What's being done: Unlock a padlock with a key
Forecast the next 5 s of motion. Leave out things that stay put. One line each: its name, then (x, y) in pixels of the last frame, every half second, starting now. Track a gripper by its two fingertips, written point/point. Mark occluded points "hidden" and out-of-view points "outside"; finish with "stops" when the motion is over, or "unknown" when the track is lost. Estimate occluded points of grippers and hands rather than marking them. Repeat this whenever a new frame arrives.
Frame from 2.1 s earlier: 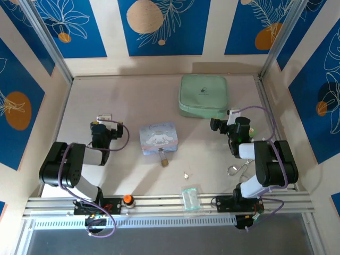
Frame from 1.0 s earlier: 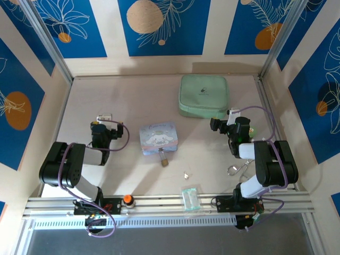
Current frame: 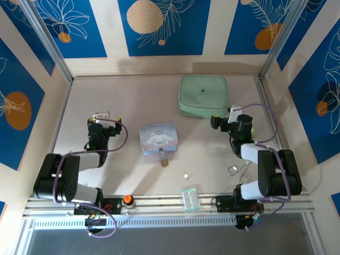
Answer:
left gripper: (91, 120)/(118, 119) (83, 117)/(110, 112) (96, 115)/(122, 119) (126, 133)/(149, 141) (136, 140)/(158, 148) (144, 146)/(166, 153) (151, 152)/(173, 157) (150, 153)/(172, 157) (148, 153)/(170, 157) (152, 152)/(173, 157) (152, 151)/(173, 156)
right gripper: (215, 116)/(240, 118) (216, 107)/(241, 109) (206, 119)/(230, 115) (191, 145)/(211, 139) (187, 157)/(203, 150) (185, 167)/(198, 160) (183, 177)/(192, 169) (185, 176)/(190, 171) (186, 175)/(188, 172) (189, 171)/(191, 168) (188, 172)/(192, 167)

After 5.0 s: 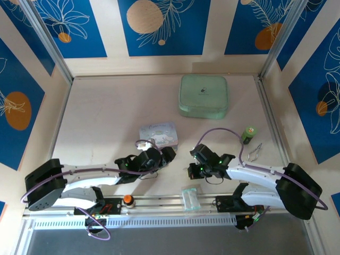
small silver key: (187, 170) (187, 171) hidden hidden (182, 161) (178, 154) (175, 153) hidden (177, 141) stops
left gripper: (152, 151)/(173, 156) (150, 150)/(170, 153) (147, 150)/(167, 153) (147, 150)/(167, 152) (150, 149)/(170, 152) (160, 149)/(177, 148) (170, 151)/(175, 151) (170, 146)/(172, 147) (175, 137)/(176, 139) (178, 136)/(180, 137) (179, 135)/(180, 136)
right gripper: (188, 172)/(192, 167) (186, 173)/(192, 167) (184, 171)/(189, 168) (184, 169)/(186, 167) (184, 161)/(185, 160) (180, 155)/(180, 153) (177, 154)/(177, 152) (179, 145)/(187, 146) (181, 140)/(189, 139) (178, 142)/(183, 136) (177, 142)/(181, 137)

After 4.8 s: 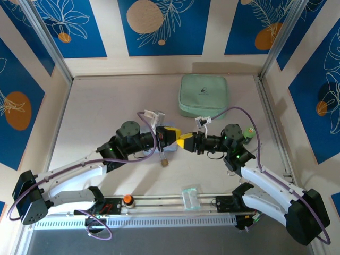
small silver key: (178, 140) (178, 139) (178, 139) (178, 141) (177, 142) hidden hidden (184, 170) hidden (183, 167) hidden
left gripper: (178, 135)/(180, 137) (179, 134)/(180, 136) (179, 134)/(180, 136) (173, 131)/(180, 136) (164, 132)/(176, 139) (153, 140)/(169, 145) (151, 143)/(168, 148) (151, 143)/(168, 147) (150, 143)/(167, 147) stops
right gripper: (177, 142)/(181, 137) (176, 141)/(181, 137) (176, 141)/(180, 137) (176, 143)/(178, 140) (178, 148)/(179, 146) (181, 160)/(182, 159) (181, 169)/(185, 169) (180, 167)/(188, 169) (179, 166)/(188, 168) stops

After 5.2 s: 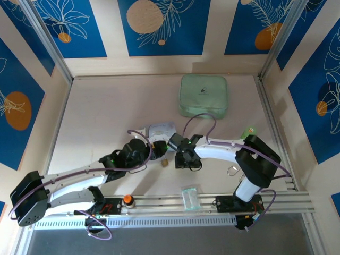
left gripper: (147, 145)/(165, 148) (149, 147)/(167, 152) (149, 146)/(167, 150) (150, 146)/(167, 150) (150, 146)/(168, 150) (150, 146)/(168, 150) (150, 146)/(168, 150) (150, 146)/(168, 150) (150, 146)/(168, 150) (151, 145)/(169, 146) (152, 147)/(170, 143)
right gripper: (178, 165)/(188, 167) (182, 169)/(188, 168) (183, 170)/(188, 169) (184, 170)/(188, 169) (185, 171)/(189, 169) (185, 171)/(189, 169) (185, 171)/(188, 169) (186, 171)/(189, 169) (188, 170)/(189, 169) (189, 164)/(193, 163) (187, 162)/(196, 162)

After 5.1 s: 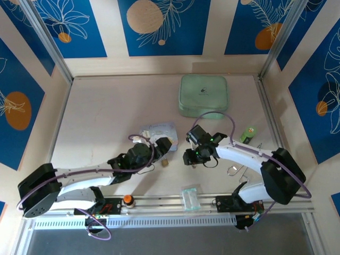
left gripper: (152, 148)/(171, 143) (159, 154)/(175, 145) (160, 155)/(176, 145) (160, 155)/(176, 145) (160, 155)/(176, 145) (160, 157)/(175, 147) (159, 158)/(174, 148) (160, 159)/(173, 147) (170, 162)/(175, 144) (175, 158)/(175, 140) (171, 156)/(171, 145)
right gripper: (186, 161)/(197, 161) (187, 164)/(197, 164) (188, 166)/(196, 165) (188, 168)/(196, 166) (188, 168)/(194, 166) (189, 169)/(193, 167) (189, 169)/(191, 168) (191, 170)/(193, 168) (186, 156)/(188, 155) (174, 151)/(175, 149) (171, 152)/(172, 151)

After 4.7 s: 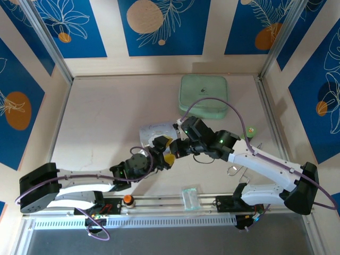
small silver key: hidden hidden hidden hidden (165, 134) (169, 130) (170, 129) (169, 128) (172, 133) (178, 142) (182, 148)
left gripper: (174, 158)/(172, 140) (170, 155)/(169, 148) (169, 153)/(169, 151) (163, 139)/(164, 139) (163, 128)/(164, 130) (169, 125)/(170, 127) (170, 124)/(170, 126) (166, 121)/(169, 124) (163, 131)/(169, 134) (161, 149)/(170, 151) (160, 160)/(170, 161)
right gripper: (171, 151)/(172, 150) (171, 153)/(172, 151) (172, 152)/(174, 150) (172, 141)/(176, 139) (171, 132)/(175, 130) (169, 131)/(173, 127) (169, 130)/(172, 126) (169, 130)/(171, 128) (173, 135)/(174, 134) (180, 144)/(180, 143) (184, 150)/(185, 149)

